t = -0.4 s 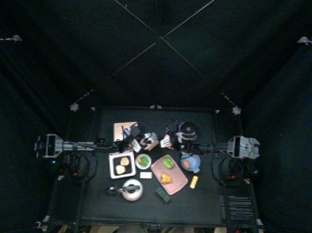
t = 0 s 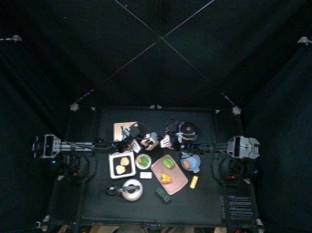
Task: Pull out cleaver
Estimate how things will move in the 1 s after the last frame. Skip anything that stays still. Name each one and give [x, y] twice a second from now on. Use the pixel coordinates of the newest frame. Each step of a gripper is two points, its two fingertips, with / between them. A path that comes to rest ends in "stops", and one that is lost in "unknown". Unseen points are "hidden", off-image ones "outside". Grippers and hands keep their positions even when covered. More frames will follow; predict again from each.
cleaver: [147, 140] [140, 139] [132, 138]
robot's left gripper: [144, 135]/[147, 140] [140, 135]/[142, 139] [128, 133]/[131, 137]

